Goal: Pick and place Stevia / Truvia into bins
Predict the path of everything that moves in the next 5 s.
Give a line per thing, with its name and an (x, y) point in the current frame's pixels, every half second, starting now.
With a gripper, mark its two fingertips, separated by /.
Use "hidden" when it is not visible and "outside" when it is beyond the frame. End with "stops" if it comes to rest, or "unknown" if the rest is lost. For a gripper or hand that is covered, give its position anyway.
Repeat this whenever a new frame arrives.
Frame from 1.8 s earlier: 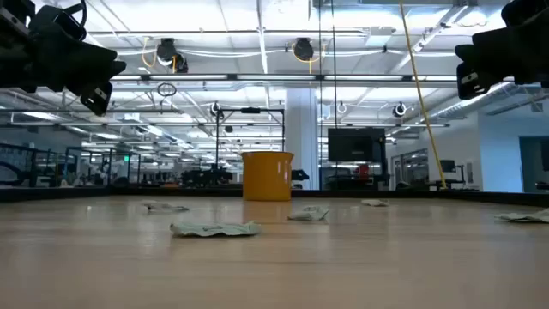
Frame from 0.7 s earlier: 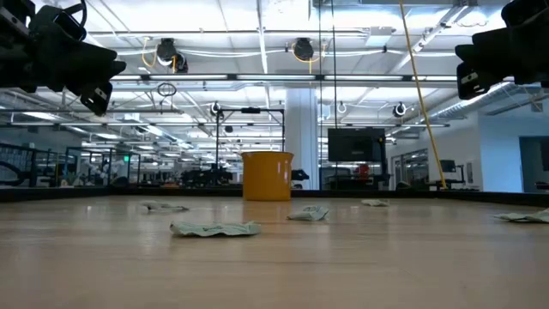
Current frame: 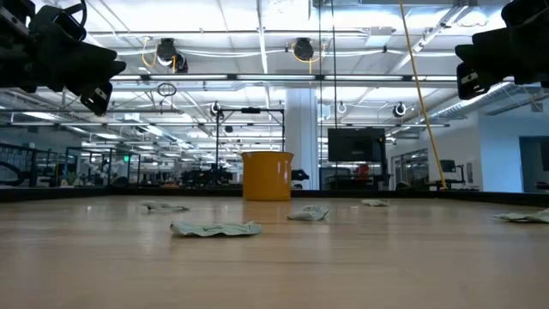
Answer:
robot's left gripper: (124, 66)/(115, 57) (124, 66)/(115, 57) (124, 66)/(115, 57) (124, 66)/(115, 57) (128, 69)/(121, 61) (135, 34)/(130, 24) (146, 67)/(146, 61) (176, 36)/(177, 30) (199, 58)/(202, 56) stops
robot's right gripper: (475, 55)/(462, 62) (475, 55)/(462, 62) (475, 55)/(462, 62) (475, 55)/(462, 62) (475, 55)/(462, 62) (476, 11)/(462, 21) (436, 55)/(430, 60) (405, 137)/(402, 135) (393, 188)/(388, 184) (391, 199)/(389, 196) (392, 186)/(392, 186)

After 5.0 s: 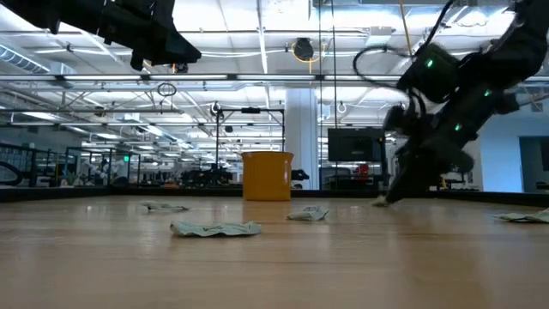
pale green sweetener packet: (525, 217) (525, 217) (525, 217) (525, 217) (525, 217) (525, 217) (526, 215) (530, 195) (538, 163) hidden hidden
robot's left gripper: (199, 59)/(202, 56) (196, 69)/(200, 66) (195, 72)/(199, 69) (197, 66)/(201, 62) (197, 66)/(201, 62) (198, 62)/(202, 58) stops
robot's right gripper: (392, 186)/(392, 186) outside outside outside outside outside (546, 182)/(534, 183) (542, 211)/(532, 214) outside outside outside

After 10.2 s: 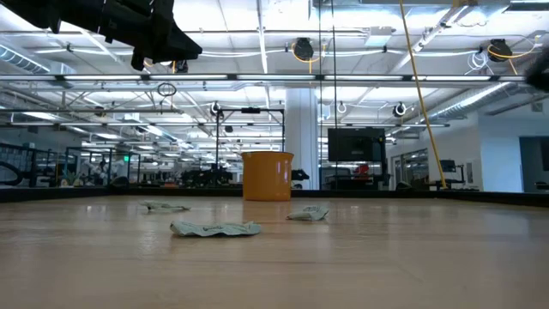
robot's left gripper: (199, 55)/(203, 51) (200, 55)/(203, 51) (200, 55)/(203, 51) (202, 77)/(203, 71) (155, 173)/(158, 169) (157, 198)/(160, 194) (153, 200)/(157, 196) (154, 203)/(157, 199) (149, 206)/(152, 198) (138, 207)/(140, 200) (154, 207)/(156, 202)
robot's right gripper: outside outside outside outside (493, 45)/(484, 48) (447, 53)/(442, 52) (419, 81)/(416, 71) (394, 61)/(392, 54) (388, 63)/(386, 57) stops

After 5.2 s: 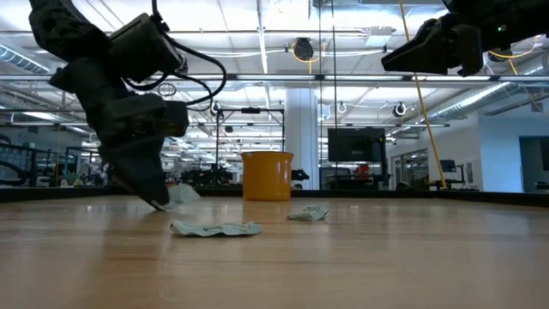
pale green sweetener packet: (177, 197) (215, 161) (282, 101) (331, 87) (348, 74) (348, 78) (365, 101) hidden hidden hidden hidden
robot's left gripper: (154, 224)/(157, 220) (174, 199)/(174, 199) (273, 96)/(273, 96) (335, 93)/(335, 93) (337, 90)/(337, 90) (337, 89)/(337, 89) (329, 96)/(334, 94) (319, 105)/(324, 106) stops
robot's right gripper: (388, 64)/(386, 58) (390, 62)/(386, 57) (364, 67)/(359, 71) (359, 77)/(354, 87) (360, 74)/(355, 82) (357, 81)/(356, 82) (367, 104)/(367, 104) outside outside outside outside

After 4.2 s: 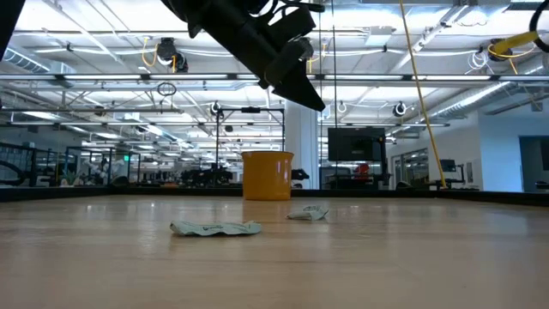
pale green sweetener packet: (308, 214) (308, 214) (308, 214) (308, 214) (308, 214) (304, 212) (324, 164) (344, 116) (360, 78) (357, 80) (354, 82)
robot's left gripper: (318, 107)/(322, 108) (318, 107)/(323, 108) (318, 107)/(323, 108) (297, 137)/(298, 133) (316, 187)/(317, 185) (306, 210)/(305, 210) (333, 138)/(333, 138) (358, 69)/(358, 69) (357, 73)/(357, 73) (352, 78)/(352, 78) (350, 76)/(350, 76)
robot's right gripper: outside outside outside outside (446, 95)/(439, 96) (435, 98)/(427, 99) (412, 88)/(404, 93) (394, 80)/(394, 92) (379, 80)/(379, 90) (366, 77)/(369, 87) (365, 78)/(368, 88)

